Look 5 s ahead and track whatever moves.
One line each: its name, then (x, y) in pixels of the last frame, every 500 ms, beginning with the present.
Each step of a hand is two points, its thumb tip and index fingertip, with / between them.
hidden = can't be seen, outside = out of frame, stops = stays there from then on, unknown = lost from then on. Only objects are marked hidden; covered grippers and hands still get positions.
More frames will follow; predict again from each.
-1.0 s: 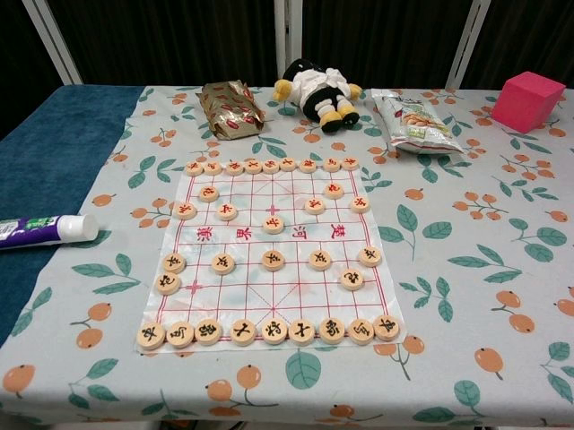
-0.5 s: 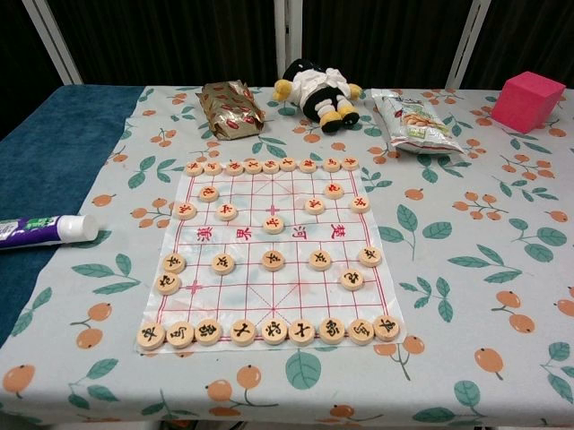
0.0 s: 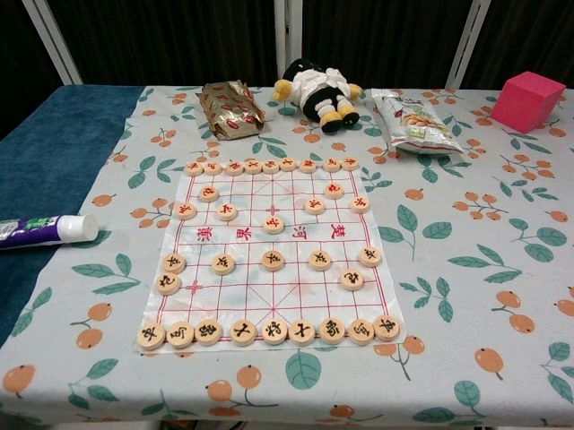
left robot hand: outside outside (41, 318)/(103, 228) (111, 322)/(167, 260) (123, 319)/(176, 254) (127, 322)/(177, 261) (131, 323)/(180, 263) (131, 317)/(179, 258) (126, 309)/(172, 255) (121, 311)/(164, 264) (123, 308)/(165, 262)

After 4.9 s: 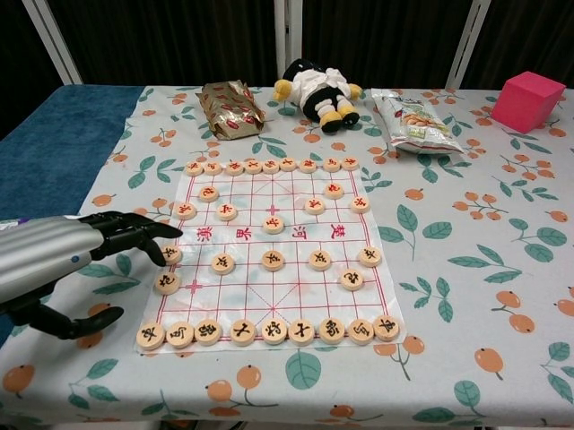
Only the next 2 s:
left robot hand: (122, 310)/(164, 264) (127, 302)/(168, 258) (127, 297)/(168, 253) (103, 280)/(146, 229) outside

